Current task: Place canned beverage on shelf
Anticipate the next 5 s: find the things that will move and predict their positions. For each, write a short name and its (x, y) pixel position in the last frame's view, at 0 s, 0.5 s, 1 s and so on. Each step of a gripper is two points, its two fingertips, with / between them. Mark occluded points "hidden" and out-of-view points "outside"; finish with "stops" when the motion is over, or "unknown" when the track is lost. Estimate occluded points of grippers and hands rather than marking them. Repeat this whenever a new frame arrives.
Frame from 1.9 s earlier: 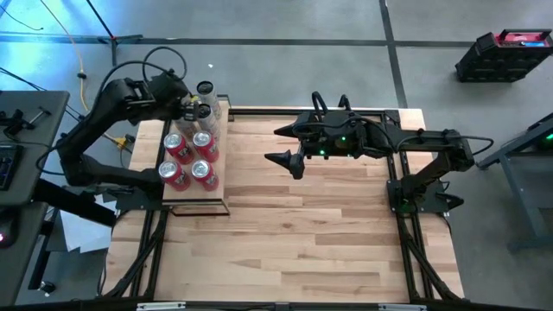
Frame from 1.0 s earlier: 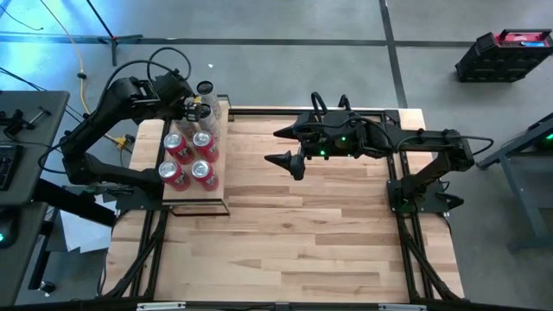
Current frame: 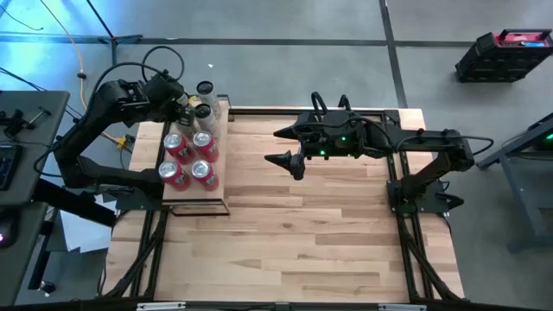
robot's left gripper: (175, 109)/(175, 109) (180, 110)/(180, 110) (181, 111)/(181, 111) (185, 108)/(185, 108) (191, 105)/(191, 105) (188, 110)/(188, 110) (188, 111)/(188, 111) (185, 108)/(185, 108) (189, 110)/(189, 110) (178, 102)/(178, 102) (172, 102)/(172, 102)
robot's right gripper: (266, 156)/(274, 135) (266, 156)/(274, 135) (267, 157)/(274, 136) (267, 155)/(274, 134) (267, 155)/(274, 134) (267, 155)/(274, 134) (267, 155)/(274, 134) (267, 155)/(274, 134) (267, 155)/(274, 134) (267, 152)/(276, 131) (269, 147)/(275, 123)

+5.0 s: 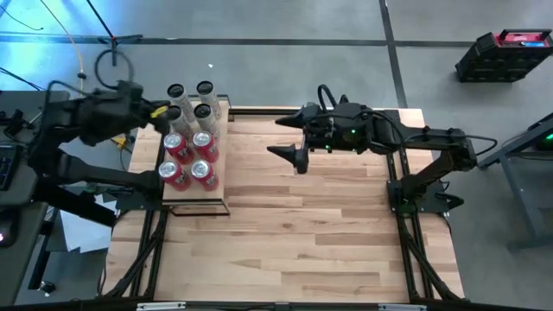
robot's left gripper: (172, 102)/(172, 102) (169, 100)/(169, 100) (173, 138)/(173, 138) (172, 131)/(172, 131) (182, 155)/(182, 155) (181, 177)/(181, 177) (174, 196)/(174, 196) (186, 203)/(186, 203) (174, 227)/(174, 227) (148, 253)/(148, 253) (142, 271)/(142, 271)
robot's right gripper: (269, 147)/(275, 123) (264, 130)/(273, 107) (265, 122)/(273, 101) (276, 94)/(296, 81) (280, 134)/(288, 120) (288, 151)/(288, 151) (328, 152)/(328, 151) (330, 158)/(330, 158) (341, 162)/(341, 161) (339, 164)/(339, 163) (337, 166)/(337, 165)

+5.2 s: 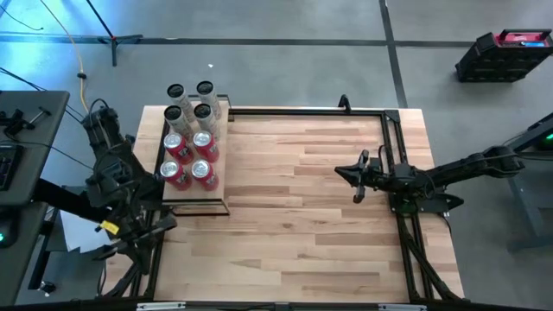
robot's left gripper: (145, 276)/(145, 276) (139, 282)/(139, 282) (134, 284)/(134, 284) (130, 276)/(130, 276) (138, 268)/(138, 268) (154, 261)/(154, 261) (170, 250)/(170, 250) (180, 241)/(180, 241) (189, 229)/(189, 229) (192, 224)/(192, 224) (192, 224)/(192, 224)

